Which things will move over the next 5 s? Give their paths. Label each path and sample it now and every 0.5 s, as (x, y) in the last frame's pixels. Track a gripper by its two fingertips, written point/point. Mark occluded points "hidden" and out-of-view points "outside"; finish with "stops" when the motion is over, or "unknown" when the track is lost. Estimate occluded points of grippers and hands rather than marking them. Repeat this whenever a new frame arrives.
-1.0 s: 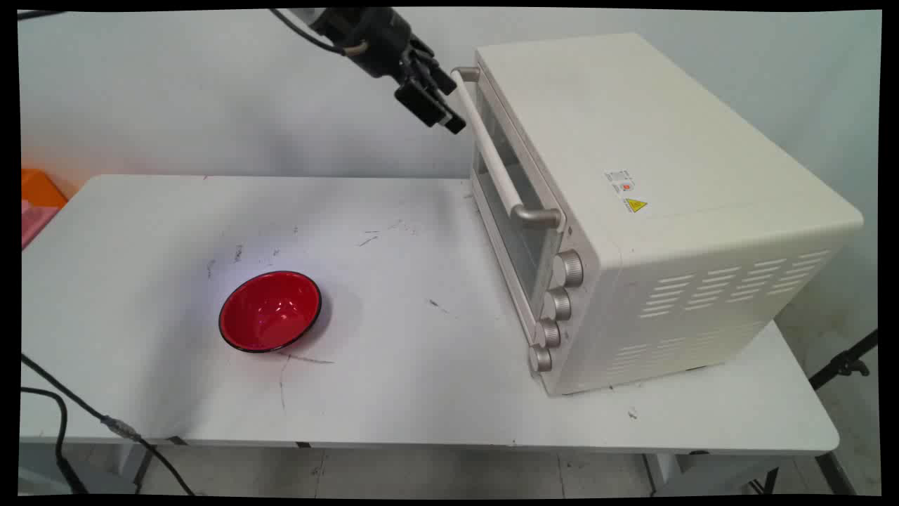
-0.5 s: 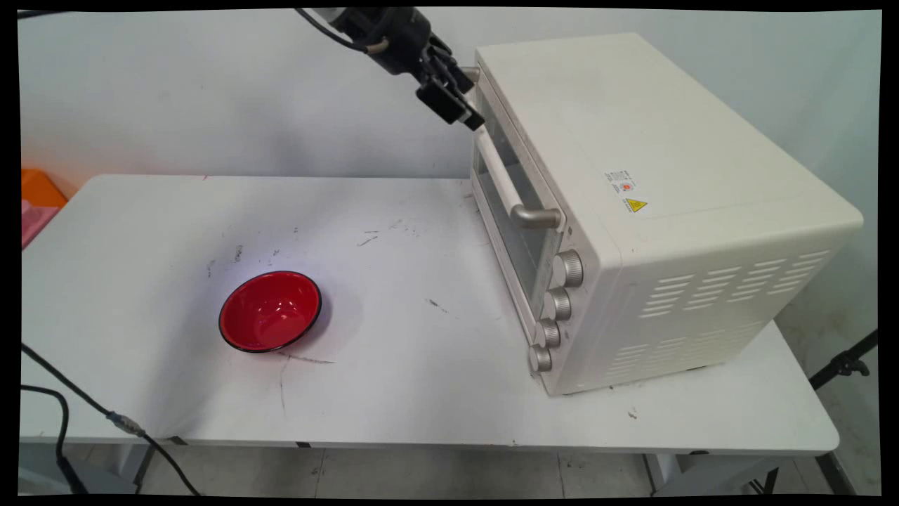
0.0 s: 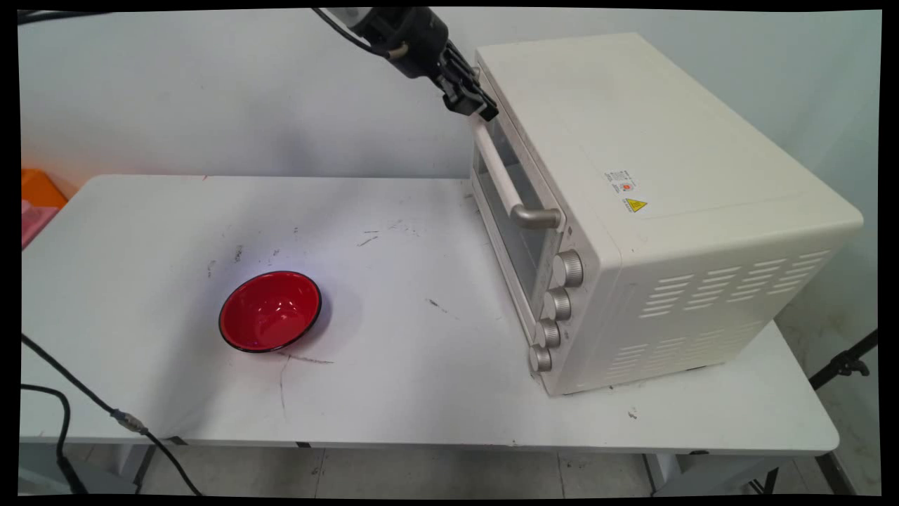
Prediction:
glass oven door: (511, 200) (509, 201) (506, 202) (502, 204) (488, 210) (474, 216) (462, 223) (452, 230) (444, 238) (439, 245) (437, 252)
black robot gripper: (493, 114)/(487, 103) (491, 120)/(486, 110) (489, 127)/(484, 117) (483, 135)/(479, 125) (461, 150)/(458, 141) (439, 166)/(437, 156) (417, 178)/(416, 168) (396, 186)/(396, 177) (383, 199)/(383, 189) (373, 212)/(373, 202) (365, 222)/(367, 212)

